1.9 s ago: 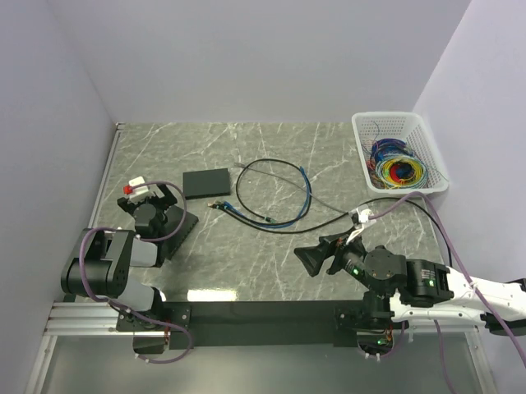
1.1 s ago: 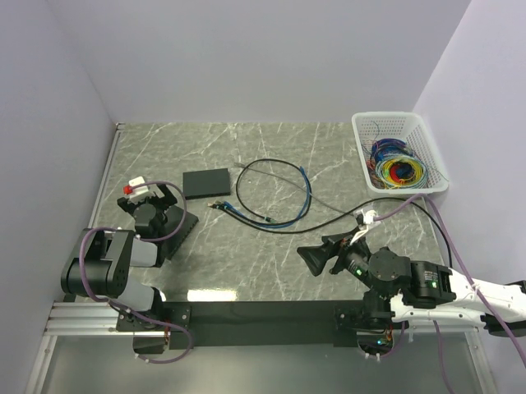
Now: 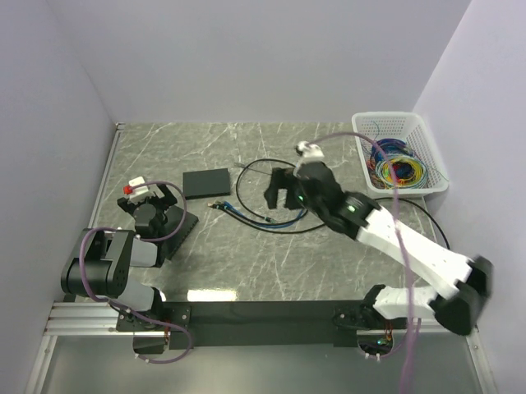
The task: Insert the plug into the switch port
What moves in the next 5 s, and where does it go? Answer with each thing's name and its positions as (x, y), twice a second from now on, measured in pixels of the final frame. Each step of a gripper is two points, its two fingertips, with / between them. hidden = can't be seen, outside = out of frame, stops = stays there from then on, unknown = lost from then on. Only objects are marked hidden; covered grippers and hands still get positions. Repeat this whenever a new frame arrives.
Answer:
blue network cable: (286, 223) (286, 223) (286, 223) (286, 223) (286, 223) (280, 223) (268, 216) (271, 203) (259, 219) (244, 238) (247, 251)
robot's left gripper: (138, 194)/(163, 183) (138, 194)/(163, 183) (138, 194)/(163, 183) (138, 194)/(163, 183) (138, 194)/(163, 183) (138, 194)/(163, 183) (138, 194)/(163, 183) (129, 174)/(155, 160) (169, 169)/(189, 158) (191, 156)/(209, 155) (208, 163)/(223, 164)
robot's right gripper: (266, 193)/(293, 191) (259, 172)/(281, 173) (280, 167)/(299, 170) (288, 167)/(304, 170) (296, 170)/(307, 172) (302, 177)/(303, 177) (282, 154)/(283, 154) (289, 133)/(291, 133) (256, 156)/(258, 155) (229, 177)/(230, 176) (223, 182)/(223, 181)

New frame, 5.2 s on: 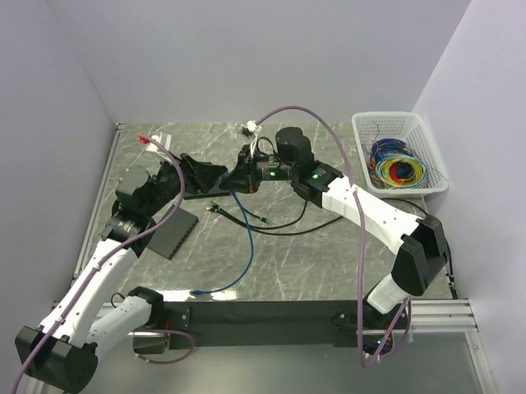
blue network cable: (251, 254) (253, 256) (254, 256) (253, 252) (251, 246) (257, 241) (258, 241) (260, 238) (266, 233) (270, 267) (268, 281)
robot's left gripper: (211, 164)/(225, 166) (215, 165)/(223, 169) (218, 169)/(222, 171) (221, 172)/(221, 173) (210, 163)/(210, 163) (204, 162)/(204, 162) (205, 165)/(205, 165) (206, 163)/(206, 163) (192, 169)/(201, 164) (155, 209)/(166, 194) (152, 227)/(159, 210)
robot's right gripper: (220, 185)/(221, 184) (219, 191)/(219, 190) (217, 191)/(217, 190) (216, 190)/(216, 189) (215, 183)/(223, 174) (212, 180)/(222, 170) (209, 176)/(217, 168) (207, 180)/(210, 177) (209, 182)/(210, 181) (205, 227)/(206, 226) (200, 248)/(201, 247)

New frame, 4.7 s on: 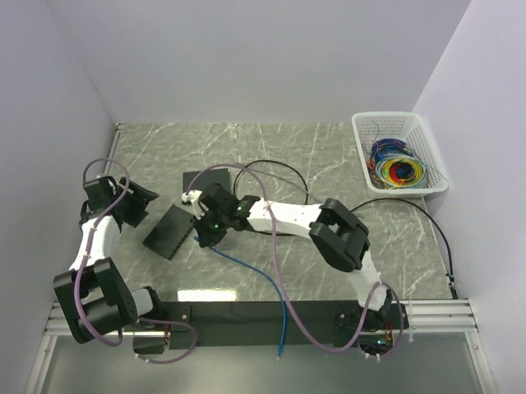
blue network cable: (271, 282) (265, 279) (264, 280) (263, 281) (262, 281) (261, 280) (261, 279) (260, 279) (259, 281) (256, 286) (254, 286)
robot's left gripper: (147, 212)/(156, 195) (153, 228)/(160, 211) (155, 229)/(161, 213) (155, 227)/(162, 212) (156, 225)/(163, 211) (157, 223)/(164, 210) (157, 223)/(164, 210) (159, 221)/(166, 209) stops
robot's right gripper: (202, 245)/(203, 243) (198, 247)/(199, 246) (203, 248)/(204, 247) (198, 250)/(199, 249) (198, 250)/(199, 249) (197, 250)/(198, 249) (198, 247)/(199, 245) (198, 246)/(199, 245) (195, 249)/(196, 247) (191, 252)/(191, 250) (190, 248)/(191, 247)

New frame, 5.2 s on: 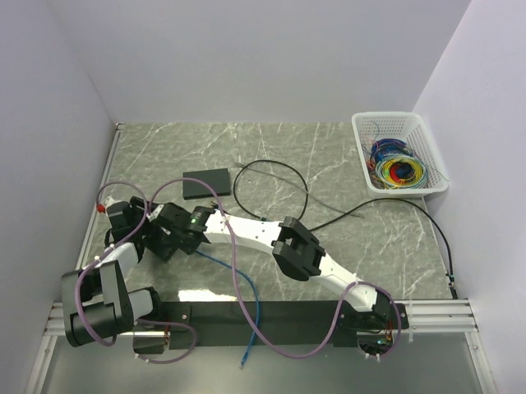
blue network cable: (253, 285) (244, 276) (241, 273) (242, 273) (242, 273) (242, 273) (242, 273) (249, 276) stops
long black cable: (349, 212) (349, 212) (349, 212) (349, 212) (349, 212) (349, 212) (349, 212) (349, 212) (349, 212) (342, 221) (341, 226)
black network switch: (164, 234) (159, 223) (159, 223) (160, 223) (163, 223) (164, 223) (164, 223) (170, 227) stops
robot's left gripper: (159, 219)/(166, 206) (162, 218)/(167, 205) (164, 220)/(170, 207) (165, 218)/(172, 203) (143, 224)/(149, 207) (134, 225)/(139, 208) (140, 219)/(145, 204) (148, 224)/(153, 208) (151, 228)/(155, 212) (147, 225)/(153, 209) (158, 195)/(162, 186)
robot's right gripper: (189, 248)/(191, 246) (179, 236)/(182, 233) (178, 237)/(187, 225) (188, 224)/(202, 209) (226, 220)/(238, 211) (229, 220)/(235, 216) (220, 217)/(224, 215) (213, 210)/(217, 207) (212, 213)/(219, 208) (216, 211)/(216, 211) (210, 204)/(210, 204)

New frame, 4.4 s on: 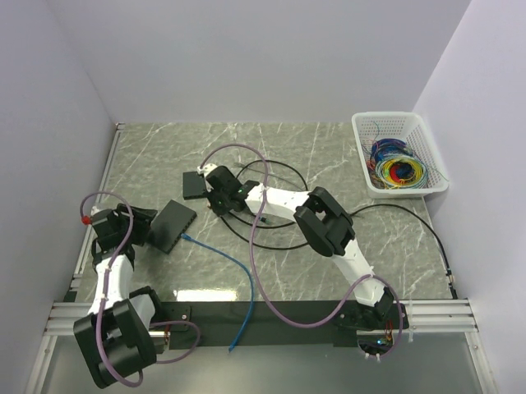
long black cable: (343, 221) (341, 225) (339, 229) (338, 233) (338, 234) (338, 235) stops
robot's left gripper: (148, 227)/(154, 211) (154, 198)/(159, 188) (180, 191)/(183, 186) (191, 192)/(194, 187) (194, 187)/(194, 187) (191, 199)/(191, 199) (191, 200)/(191, 200) (191, 200)/(191, 200) (191, 200)/(191, 200) (191, 200)/(191, 200) (182, 210)/(190, 198)
robot's right gripper: (216, 211)/(216, 211) (211, 209)/(211, 209) (204, 198)/(204, 198) (200, 201)/(200, 201) (200, 202)/(201, 202) (202, 200)/(211, 196) (197, 205)/(203, 201) (196, 211)/(202, 207) (196, 212)/(200, 209) (197, 212)/(197, 212) (206, 217)/(206, 217)

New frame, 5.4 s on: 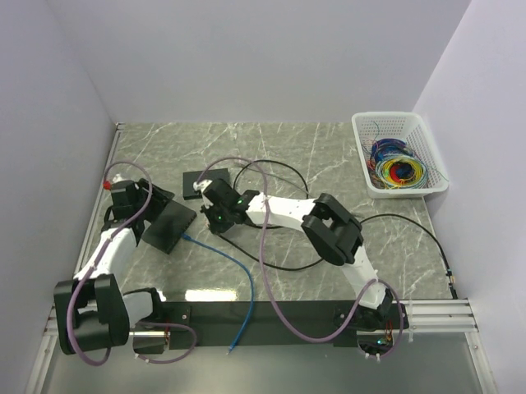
blue network cable: (249, 276) (249, 276) (249, 276) (249, 276) (249, 276) (249, 276) (249, 275) (249, 273) (251, 277) (250, 280) (261, 279)
black network switch: (170, 227) (170, 227) (170, 227) (170, 227) (170, 227) (170, 227) (170, 226) (168, 226) (172, 226) (175, 226) (182, 227)
robot's left gripper: (162, 206)/(171, 194) (156, 214)/(163, 202) (155, 213)/(162, 202) (155, 213)/(162, 203) (155, 213)/(162, 203) (156, 213)/(163, 203) (156, 212)/(163, 202) (160, 209)/(167, 200) (167, 206)/(175, 198) (173, 204)/(181, 198) (179, 204)/(186, 197)
robot's right gripper: (214, 231)/(214, 231) (205, 233)/(205, 233) (202, 232)/(202, 232) (201, 233)/(201, 233) (199, 231)/(199, 231) (199, 230)/(199, 230) (198, 230)/(198, 230) (198, 229)/(198, 229) (201, 230)/(201, 230) (204, 230)/(204, 230) (211, 228)/(211, 228)

